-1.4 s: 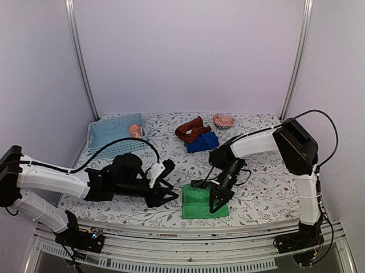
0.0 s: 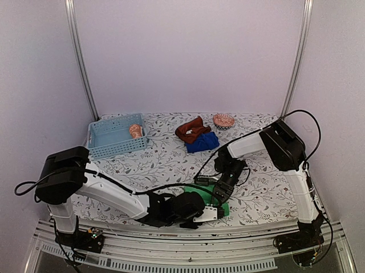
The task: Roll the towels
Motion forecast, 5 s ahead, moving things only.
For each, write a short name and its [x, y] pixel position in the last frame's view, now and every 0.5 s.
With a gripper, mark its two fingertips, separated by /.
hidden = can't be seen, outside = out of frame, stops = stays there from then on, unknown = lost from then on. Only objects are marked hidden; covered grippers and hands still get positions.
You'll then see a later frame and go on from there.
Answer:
green towel: [206, 202] [209, 205] [212, 208] [213, 209] [211, 205] [208, 205] [201, 204] [203, 205] [206, 207] stops
robot's left gripper: [203, 206]/[203, 216] [206, 208]/[206, 212] [207, 214]/[207, 217] [210, 214]/[211, 216] [207, 211]/[208, 212] [205, 210]/[206, 210] [186, 198]/[191, 203] [176, 189]/[184, 199] [197, 206]/[201, 219] [201, 205]/[203, 218] [205, 201]/[207, 217]
robot's right gripper: [212, 210]/[212, 210] [216, 206]/[216, 206] [223, 185]/[224, 183] [243, 160]/[242, 152] [229, 216]/[225, 204] [216, 216]/[213, 206] [208, 213]/[207, 208] [210, 209]/[209, 207] [212, 209]/[211, 208] stops

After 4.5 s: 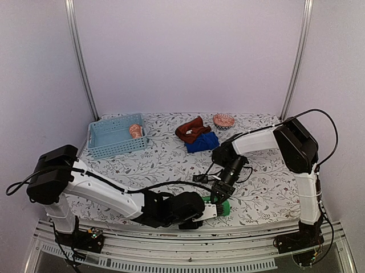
green towel: [207, 207] [208, 207] [208, 207] [208, 206] [206, 204] [206, 202] [204, 201] [197, 199] [193, 201] [193, 203] [196, 204]
robot's left gripper: [201, 205]/[203, 218] [205, 201]/[207, 216] [206, 204]/[207, 216] [204, 203]/[206, 210] [205, 200]/[207, 205] [204, 198]/[206, 202] [203, 198]/[205, 200] [194, 192]/[199, 198] [163, 185]/[173, 193] [170, 199]/[176, 212] [188, 199]/[191, 213]
robot's right gripper: [212, 209]/[212, 209] [212, 209]/[212, 209] [213, 209]/[212, 208] [223, 187]/[221, 184] [235, 187]/[234, 177] [222, 201]/[219, 188] [215, 204]/[213, 191] [208, 202]/[205, 193] [201, 202]/[200, 197] [202, 204]/[201, 201] [205, 204]/[205, 202]

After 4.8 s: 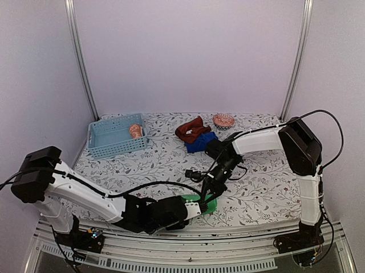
green towel: [195, 205] [197, 204] [199, 200] [199, 196] [188, 172] [174, 145] [143, 138] [117, 132] [115, 136] [117, 137] [121, 136]
robot's left gripper: [184, 200]/[188, 214] [190, 198]/[191, 212] [193, 196]/[194, 207] [194, 193]/[195, 199] [181, 178]/[183, 184] [156, 149]/[159, 153] [132, 127]/[136, 130] [117, 125]/[121, 126] [112, 133]/[116, 133] [114, 139]/[118, 139] [122, 138]/[125, 138]
robot's right gripper: [204, 204]/[203, 202] [206, 204]/[205, 203] [208, 203]/[208, 202] [215, 195]/[215, 192] [236, 177]/[237, 172] [235, 182]/[235, 175] [235, 182]/[235, 176] [236, 183]/[235, 177] [235, 184]/[235, 177] [235, 186]/[235, 178] [235, 189]/[234, 179]

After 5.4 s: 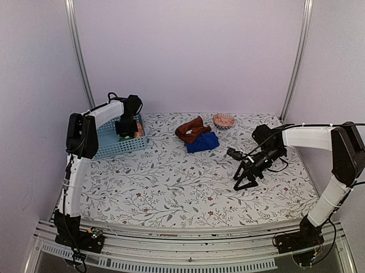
robot's left gripper: [125, 137]/[128, 137] [125, 137]/[132, 136] [122, 137]/[132, 135] [118, 132]/[122, 132] [124, 137]/[124, 137] [131, 138]/[131, 138] [125, 118]/[128, 117] [120, 76]/[126, 75] [110, 107]/[130, 110] [106, 101]/[127, 106] [108, 106]/[129, 113]
robot's right gripper: [235, 189]/[234, 179] [235, 190]/[234, 180] [234, 191]/[233, 181] [234, 192]/[233, 182] [234, 192]/[233, 182] [234, 192]/[233, 182] [240, 169]/[244, 157] [264, 91]/[280, 83] [273, 99]/[292, 96] [280, 93]/[301, 93] [280, 94]/[300, 94]

